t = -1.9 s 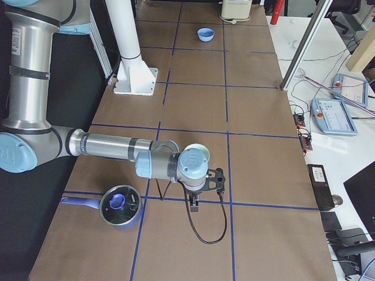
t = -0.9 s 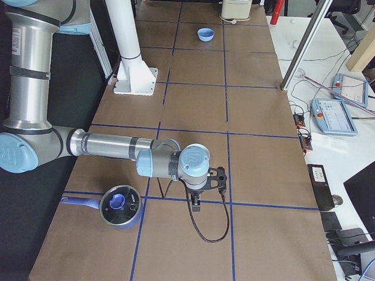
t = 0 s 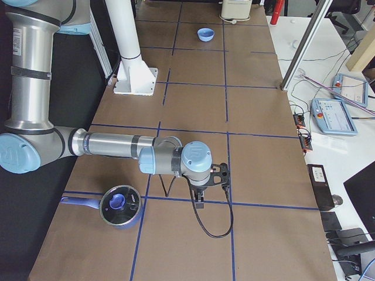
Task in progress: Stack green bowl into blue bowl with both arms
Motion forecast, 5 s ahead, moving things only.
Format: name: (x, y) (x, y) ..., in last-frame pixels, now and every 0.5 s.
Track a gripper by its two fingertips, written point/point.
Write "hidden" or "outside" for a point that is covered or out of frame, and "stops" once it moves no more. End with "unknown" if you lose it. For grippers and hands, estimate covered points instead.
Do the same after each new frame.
green bowl: hidden hidden hidden hidden (196, 156) (196, 156) (196, 156) (200, 148) (205, 140) (209, 134) (213, 129)
robot's left gripper: outside/(205, 1) outside/(206, 0) outside/(206, 0) outside/(205, 0) outside/(205, 0) outside/(205, 0) outside/(205, 0) outside/(206, 0) (210, 2)/(209, 6) (209, 17)/(209, 20) (205, 27)/(205, 29)
robot's right gripper: (198, 182)/(199, 203) (203, 178)/(205, 199) (206, 168)/(205, 188) (205, 154)/(202, 171) (200, 155)/(197, 171) (197, 160)/(194, 175) (197, 164)/(197, 168) (200, 162)/(200, 163) (202, 154)/(202, 155) (207, 147)/(207, 147) (211, 141)/(211, 141)

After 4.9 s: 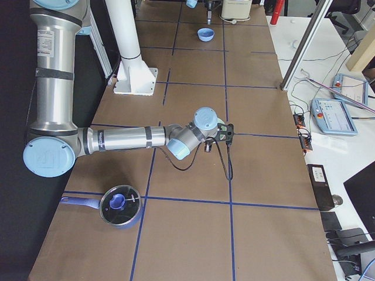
green bowl: (213, 129) (214, 127) (216, 125) (218, 120) (222, 113) (225, 107) (225, 101) (220, 92) (216, 82) (211, 76) (208, 76)
blue bowl: (206, 35) (207, 35) (208, 35) (209, 41) (211, 54) (210, 67) (204, 75) hidden hidden hidden hidden
robot's left gripper: (206, 25)/(206, 28) (203, 31)/(203, 34) (203, 34)/(202, 35) (206, 37)/(206, 37) (209, 50)/(209, 50) (205, 65)/(205, 66) (199, 73)/(199, 74) (199, 68)/(202, 70) (206, 49)/(211, 51) (209, 38)/(213, 40) (211, 31)/(214, 33)
robot's right gripper: (211, 142)/(211, 142) (212, 139)/(212, 139) (213, 138)/(213, 139) (214, 136)/(214, 137) (216, 128)/(216, 128) (220, 119)/(220, 119) (221, 115)/(221, 116) (223, 103)/(223, 103) (218, 90)/(218, 90) (207, 81)/(207, 82) (200, 78)/(200, 79)

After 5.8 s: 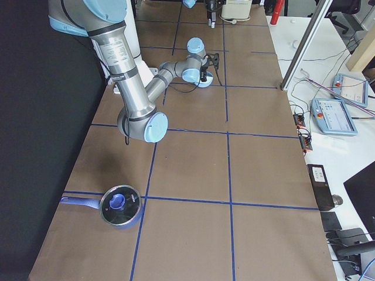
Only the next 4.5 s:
robot's left gripper: (209, 28)/(211, 30) (207, 22)/(209, 24) (207, 7)/(206, 11) outside/(202, 2) stops
robot's right gripper: (205, 70)/(204, 80) (214, 74)/(213, 87) (218, 96)/(220, 108) (216, 125)/(220, 140) (211, 144)/(214, 161) (211, 159)/(213, 177) (211, 178)/(211, 198) (210, 173)/(209, 194) (208, 171)/(206, 192) (206, 176)/(203, 197)

